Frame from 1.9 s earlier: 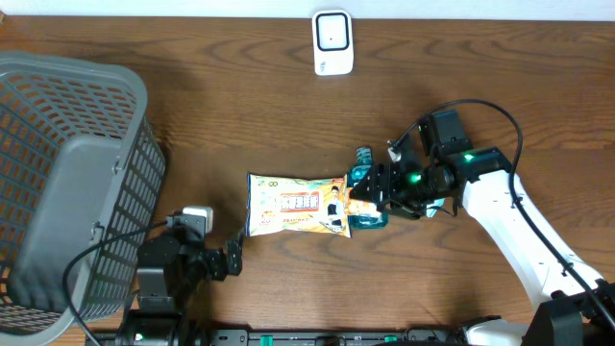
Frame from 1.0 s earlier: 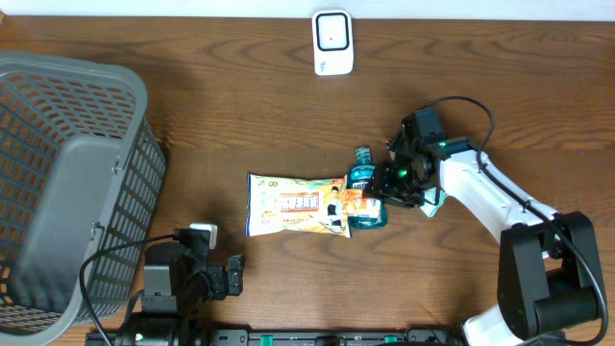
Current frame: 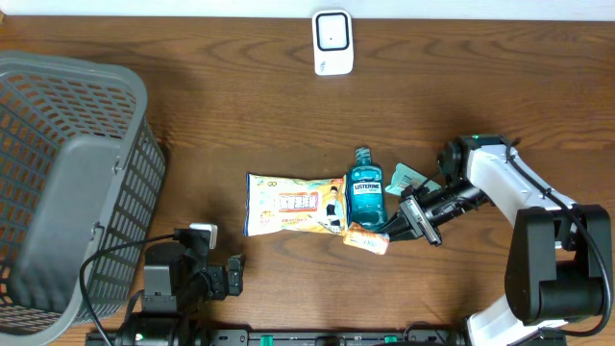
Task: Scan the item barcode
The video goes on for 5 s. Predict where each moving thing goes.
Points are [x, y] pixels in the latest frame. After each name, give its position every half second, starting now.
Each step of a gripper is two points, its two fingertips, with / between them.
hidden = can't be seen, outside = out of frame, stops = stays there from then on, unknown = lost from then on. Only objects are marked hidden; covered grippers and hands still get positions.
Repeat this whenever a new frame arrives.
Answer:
small orange packet: [366, 239] [368, 246] [368, 266] [362, 279] [369, 263] [388, 227] [407, 98] [368, 44] [341, 23] [324, 12] [321, 24]
robot's right gripper: [376, 239]/[376, 239] [378, 247]/[378, 247] [381, 258]/[381, 258] [373, 290]/[373, 290] [369, 268]/[369, 268] [401, 213]/[401, 213] [421, 91]/[421, 91] [376, 32]/[376, 32] [351, 16]/[351, 16] [335, 12]/[335, 12] [351, 18]/[351, 18]

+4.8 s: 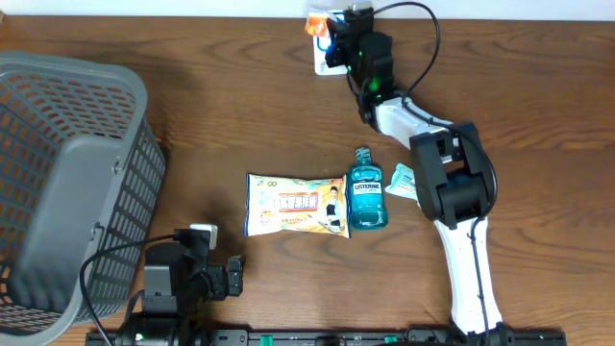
small orange packet: [321, 24] hidden hidden [609, 175] [613, 176] hidden hidden [613, 181] stops
robot's right gripper: [333, 19]/[333, 19] outside outside outside outside [462, 114]/[503, 129] [468, 181]/[521, 185] [488, 208]/[488, 208] [412, 197]/[412, 197] [416, 184]/[416, 184] [418, 196]/[418, 196]

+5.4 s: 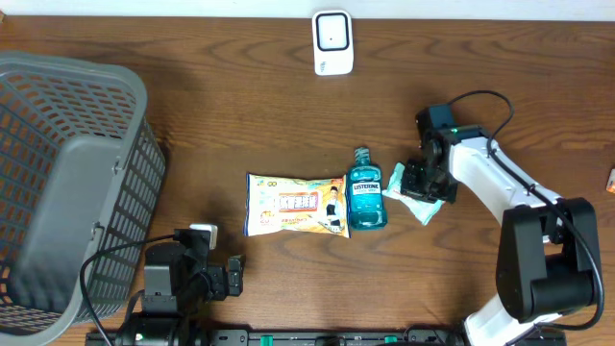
mint green wipes packet: [414, 193] [414, 197] [417, 198] [422, 199] [424, 199] [420, 195] [427, 190] [409, 186] [371, 198] [357, 212] [361, 214]
robot's right gripper: [416, 196]/[416, 196] [408, 180]/[408, 180] [405, 203]/[405, 203] [405, 179]/[423, 181] [395, 190]/[424, 184] [404, 202]/[432, 194] [425, 200]/[433, 197] [396, 195]/[396, 195] [364, 210]/[364, 210] [355, 213]/[355, 213] [355, 214]/[355, 214]

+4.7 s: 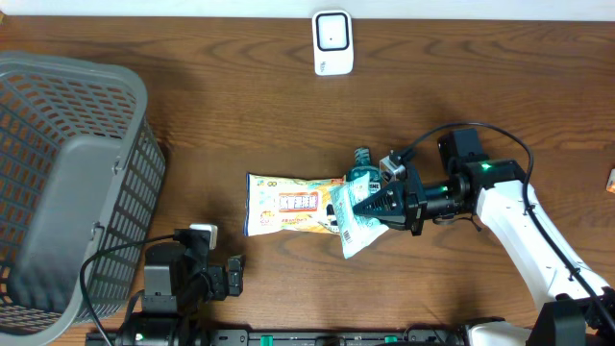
mint green wipes packet: [358, 215] [362, 213] [376, 146] [377, 81] [347, 32] [315, 4] hidden hidden hidden [598, 168] [598, 168]
robot's right gripper: [356, 213]/[356, 213] [358, 213]/[358, 213] [373, 153]/[373, 153] [379, 85]/[379, 85] [343, 11]/[343, 11] [323, 18]/[323, 18] [348, 50]/[348, 50] [567, 34]/[567, 34] [611, 142]/[611, 142] [590, 141]/outside [568, 76]/[613, 121]

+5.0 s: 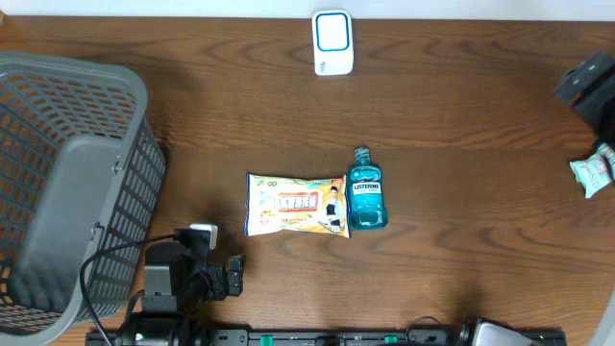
teal Listerine bottle: [366, 191] [366, 191] [366, 191] [366, 191] [366, 191] [366, 191] [367, 191] [373, 191] [376, 193] [372, 198] [344, 204]
large yellow wipes pack: [298, 205] [298, 205] [298, 205] [298, 205] [298, 205] [298, 205] [298, 205] [298, 205] [298, 205] [294, 206] [275, 212]
robot's right gripper: [568, 76]/[613, 121] [475, 124]/[529, 154] [442, 134]/[495, 160] [363, 157]/[416, 169] [334, 174]/[381, 181] [352, 181]/[388, 184] [355, 197]/[382, 197] [361, 199]/[393, 198] [364, 199]/[394, 198] [377, 206]/[393, 204] [330, 221]/[341, 218]

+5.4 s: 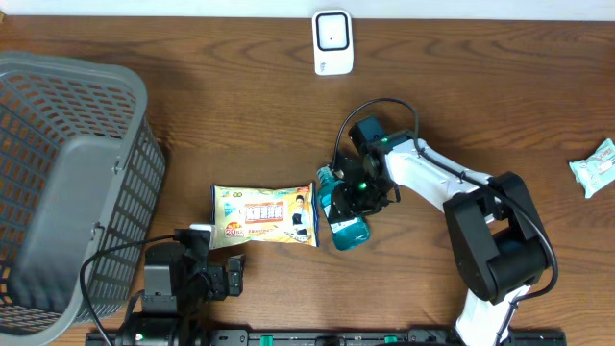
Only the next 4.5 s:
teal Listerine bottle: [342, 210] [343, 210] [344, 210] [344, 210] [346, 211] [350, 214] [348, 195] [337, 157] [342, 132] [341, 133]
robot's right gripper: [331, 220]/[346, 217] [331, 219]/[346, 216] [345, 196]/[375, 193] [321, 169]/[351, 159] [320, 176]/[347, 166] [333, 179]/[341, 177] [332, 155]/[341, 153] [329, 132]/[339, 130] [339, 112]/[349, 112] [340, 111]/[350, 114]

